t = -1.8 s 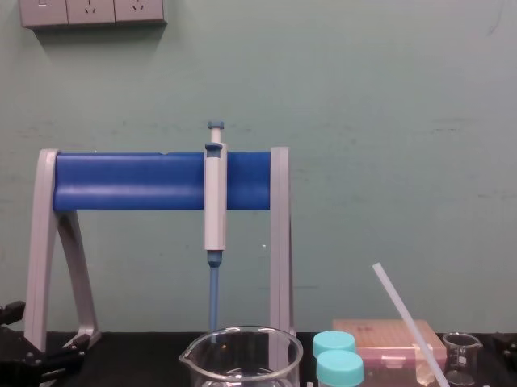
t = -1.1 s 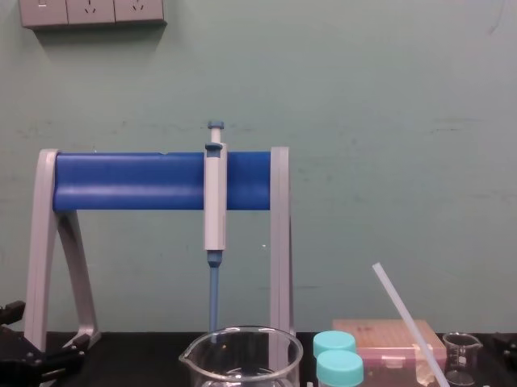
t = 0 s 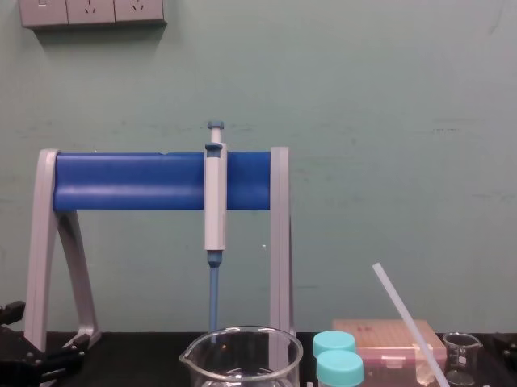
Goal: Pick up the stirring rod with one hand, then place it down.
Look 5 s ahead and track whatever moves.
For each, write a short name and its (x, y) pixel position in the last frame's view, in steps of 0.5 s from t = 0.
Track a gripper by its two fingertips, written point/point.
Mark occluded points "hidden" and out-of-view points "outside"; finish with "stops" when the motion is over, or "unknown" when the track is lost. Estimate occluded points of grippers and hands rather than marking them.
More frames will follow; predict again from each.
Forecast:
right black gripper: (496, 341)/(515, 307) (496, 339)/(515, 305) (472, 301)/(515, 256) (419, 280)/(477, 227) (391, 295)/(441, 250) (368, 308)/(413, 271) (369, 314)/(412, 280) (370, 314)/(411, 281) (375, 310)/(405, 285) (386, 303)/(400, 291) (392, 300)/(398, 293)

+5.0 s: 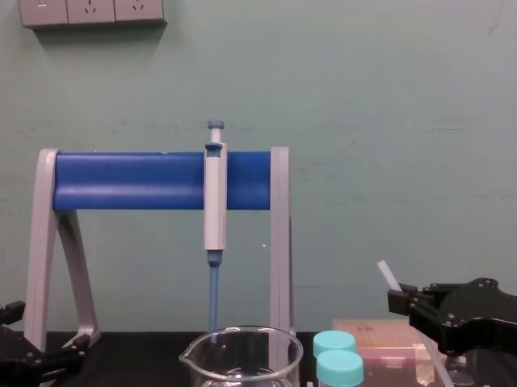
white translucent stirring rod: (439, 368) (439, 339) (449, 285) (460, 230) (469, 219) (473, 230) stops
right black gripper: (392, 300)/(398, 293) (397, 267)/(403, 261) (416, 214)/(426, 207) (436, 161)/(448, 154) (448, 150)/(462, 142) (453, 160)/(467, 152) stops

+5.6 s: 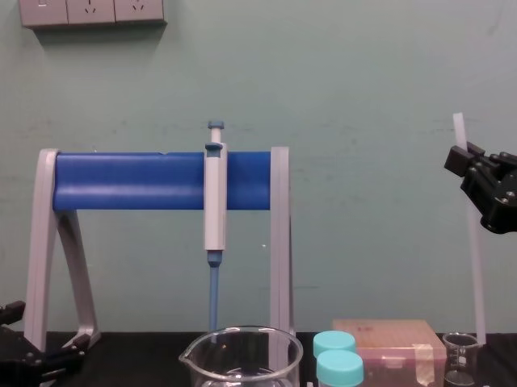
white translucent stirring rod: (473, 229) (473, 229) (470, 229) (462, 239) (452, 261) (452, 274) (448, 290) (446, 319) (444, 341) (441, 356) (438, 363)
right black gripper: (452, 159)/(466, 152) (452, 159)/(466, 152) (450, 159)/(464, 152) (439, 166)/(452, 159) (430, 186)/(444, 179) (427, 198)/(440, 191) (422, 214)/(435, 206) (417, 242)/(429, 235) (411, 265)/(423, 258) (405, 278)/(420, 268) (397, 279)/(422, 262)

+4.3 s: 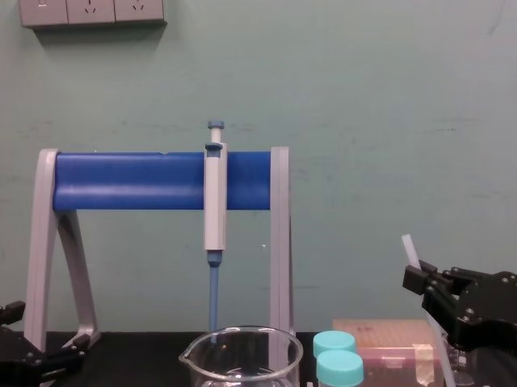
white translucent stirring rod: (442, 353) (439, 360) (437, 368) stops
right black gripper: (408, 277)/(419, 270) (400, 278)/(421, 264) (392, 280)/(423, 258) (385, 286)/(431, 255) (401, 235)/(458, 203) (441, 245)/(491, 211) (477, 268)/(515, 232) stops

